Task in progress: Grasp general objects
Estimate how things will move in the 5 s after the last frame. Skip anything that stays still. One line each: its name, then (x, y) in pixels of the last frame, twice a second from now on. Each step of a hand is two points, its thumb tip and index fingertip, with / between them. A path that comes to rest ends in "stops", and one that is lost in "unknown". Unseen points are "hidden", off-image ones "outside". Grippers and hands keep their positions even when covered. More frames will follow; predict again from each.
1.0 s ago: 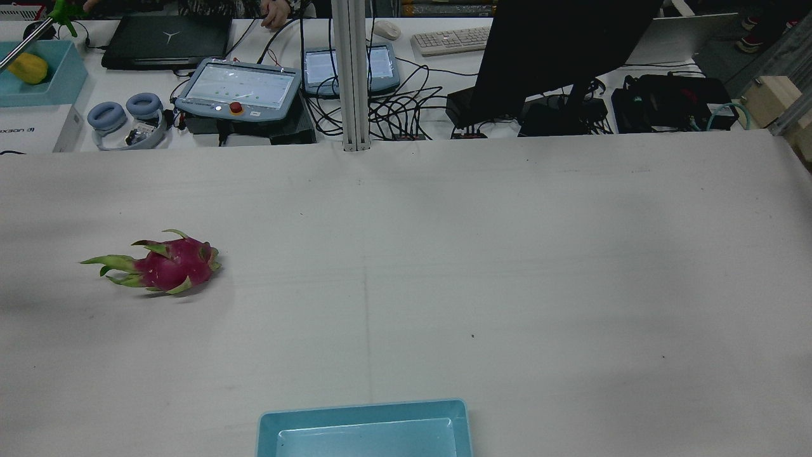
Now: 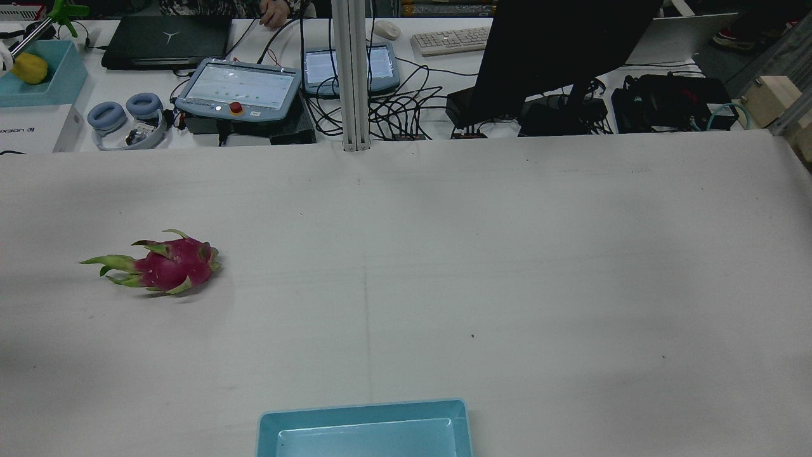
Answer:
pink dragon fruit: (165, 264) (165, 264) (165, 264) (165, 264) (165, 264) (170, 263) (171, 262) (171, 268) (170, 273) (170, 275) (181, 268)
five-fingered robot hand: outside (94, 255)/(160, 184) (100, 268)/(167, 198) (115, 285)/(175, 221) (132, 303)/(184, 245) (141, 315)/(193, 247) (146, 316)/(197, 246) (142, 317)/(192, 249) (139, 316)/(185, 253) (138, 316)/(180, 255) (140, 311)/(190, 247)

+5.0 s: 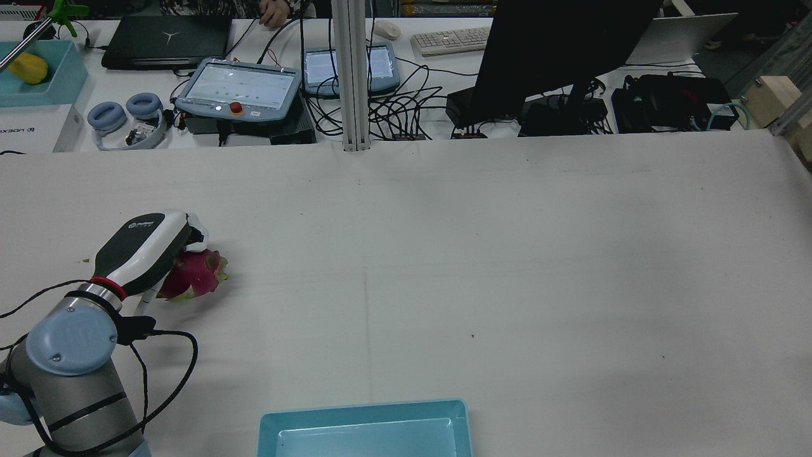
pink dragon fruit: (179, 269) (234, 241) (342, 339) (379, 404) (395, 449) (381, 456) (374, 455) (344, 452) (317, 449) stops
five-fingered robot hand: (138, 312)/(188, 249) (169, 272)/(236, 208) (260, 348)/(341, 300) (299, 410)/(382, 374) (321, 453)/(409, 431) (316, 456)/(416, 456) (311, 455)/(435, 455) (305, 448)/(421, 446) (291, 433)/(396, 426) (225, 361)/(296, 327) (175, 295)/(212, 242)

